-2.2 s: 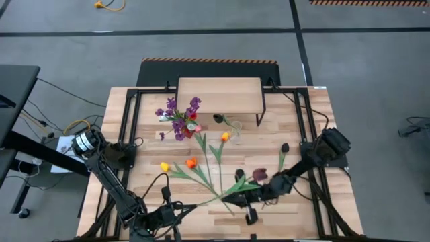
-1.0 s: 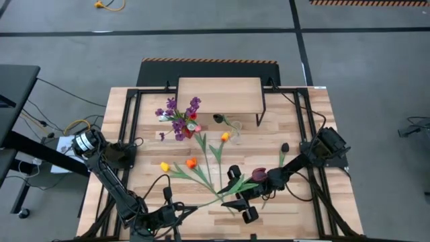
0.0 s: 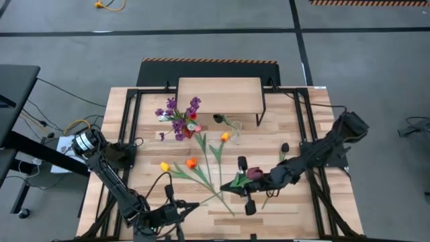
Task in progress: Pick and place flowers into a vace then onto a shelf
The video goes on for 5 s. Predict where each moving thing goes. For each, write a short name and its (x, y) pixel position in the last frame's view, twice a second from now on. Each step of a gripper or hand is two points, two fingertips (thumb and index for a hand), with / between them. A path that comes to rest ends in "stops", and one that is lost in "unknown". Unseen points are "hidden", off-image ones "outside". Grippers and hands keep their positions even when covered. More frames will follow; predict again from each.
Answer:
maroon tulip: (234, 184) (247, 169) (260, 134) (261, 116) (253, 117) (248, 121) (247, 125) (247, 127) stops
robot's left gripper: (196, 208)/(196, 208) (191, 205)/(191, 205) (192, 218)/(192, 218) (193, 218)/(193, 218) (193, 219)/(193, 219) (193, 219)/(193, 219) (193, 222)/(193, 222) (193, 223)/(193, 223) (193, 223)/(193, 223) (193, 223)/(193, 223) (189, 229)/(189, 229)
robot's right gripper: (220, 186)/(220, 186) (230, 170)/(230, 170) (244, 134)/(244, 134) (247, 116)/(247, 116) (242, 118)/(243, 117) (245, 126)/(249, 120) (251, 136)/(257, 128) (272, 146)/(279, 141) (270, 145)/(277, 140) (271, 146)/(277, 141) (281, 162)/(289, 158)

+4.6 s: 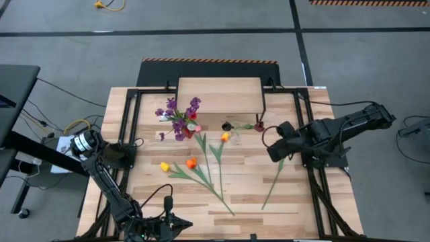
long-stemmed black tulip: (277, 173) (277, 173) (277, 173) (277, 173) (287, 175) (289, 176) (282, 182) (257, 193) (230, 216) (224, 222) (222, 220)
human hand: outside outside outside outside outside outside (399, 157)/(397, 166) (392, 112)/(388, 120) (392, 64)/(390, 72) outside outside
robot's left gripper: (193, 224)/(193, 224) (189, 229)/(189, 229) (189, 229)/(189, 229) (189, 230)/(189, 230) (189, 230)/(189, 230) (189, 230)/(189, 230) (189, 230)/(189, 230) (190, 229)/(190, 229) (200, 215)/(200, 215) (204, 214)/(204, 216) (206, 210)/(205, 220)
robot's right gripper: (273, 149)/(280, 144) (281, 164)/(290, 160) (279, 165)/(288, 163) (279, 164)/(287, 162) (284, 161)/(286, 161) (285, 161)/(285, 161) (277, 172)/(277, 172) (247, 187)/(247, 187) (217, 212)/(217, 212) (209, 219)/(209, 219) (208, 216)/(208, 216)

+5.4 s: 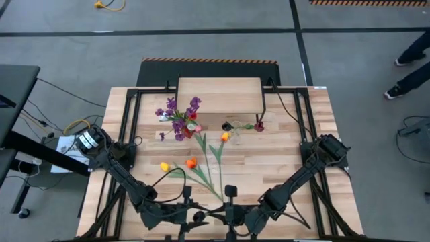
long-stemmed black tulip: (220, 216) (220, 216) (221, 216) (220, 213) (220, 205) (239, 197) (276, 159) (299, 122) (275, 77) (242, 74) (232, 87)
robot's left gripper: (210, 212)/(209, 223) (210, 214)/(210, 214) (213, 214)/(213, 214) (214, 213)/(214, 214) (202, 207)/(202, 212) (185, 210)/(185, 215) (173, 192)/(173, 198) (153, 180)/(151, 186) (138, 163)/(136, 168) (140, 158)/(138, 163) (144, 151)/(142, 156)
robot's right gripper: (207, 213)/(207, 213) (207, 214)/(207, 212) (207, 212)/(208, 208) (207, 209)/(207, 209) (210, 201)/(210, 201) (225, 197)/(225, 197) (269, 150)/(269, 150) (288, 118)/(288, 118) (267, 71)/(267, 71) (233, 73)/(233, 73) (224, 88)/(224, 88)

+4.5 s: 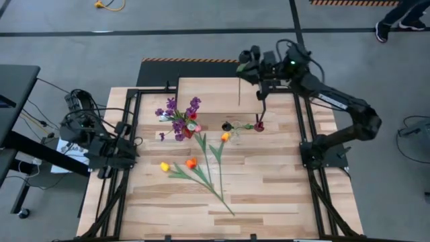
long-stemmed black tulip: (242, 74) (232, 87) (225, 98) (233, 99) (244, 98) (243, 100) (243, 104) (245, 107) (246, 111) stops
robot's left gripper: (140, 158)/(138, 163) (144, 151)/(142, 156) (143, 150)/(142, 155) (144, 150)/(142, 155) (141, 146)/(139, 151) (141, 146)/(140, 151) (141, 145)/(140, 150) stops
robot's right gripper: (233, 73)/(233, 73) (224, 88)/(224, 88) (215, 92)/(215, 92) (225, 91)/(225, 91) (242, 89)/(242, 89) (238, 95)/(238, 94) (238, 100)/(236, 95) (242, 105)/(239, 96) (247, 101)/(248, 92) (251, 91)/(251, 80) (264, 125)/(258, 112)

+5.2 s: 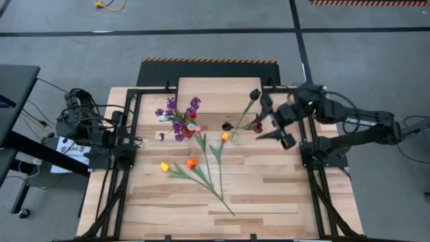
robot's left gripper: (142, 142)/(142, 148) (143, 142)/(142, 148) (142, 143)/(141, 148) (141, 149)/(139, 154) (140, 151)/(138, 156) stops
robot's right gripper: (255, 138)/(249, 126) (252, 169)/(246, 159) (231, 185)/(230, 176) (219, 198)/(219, 191) (216, 198)/(218, 193) (208, 196)/(210, 192) (207, 198)/(209, 193) (204, 199)/(205, 194) (200, 195)/(200, 190) (199, 190)/(200, 185) (199, 185)/(200, 181)

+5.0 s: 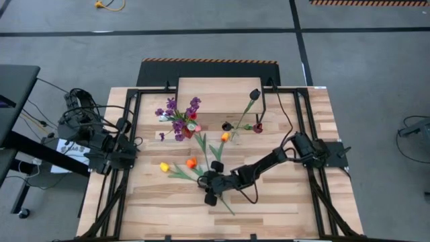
yellow tulip: (187, 177) (187, 177) (187, 177) (187, 178) (186, 178) (185, 181) (183, 187) (177, 189) (173, 197) (158, 196) (144, 180)
robot's right gripper: (199, 185)/(200, 181) (202, 186)/(203, 182) (203, 189)/(204, 185) (204, 188)/(205, 184) (205, 184)/(205, 184) (202, 186)/(202, 186) (200, 186)/(200, 186) (192, 185)/(192, 185) (193, 195)/(193, 195) (181, 190)/(181, 190) (170, 172)/(170, 172)

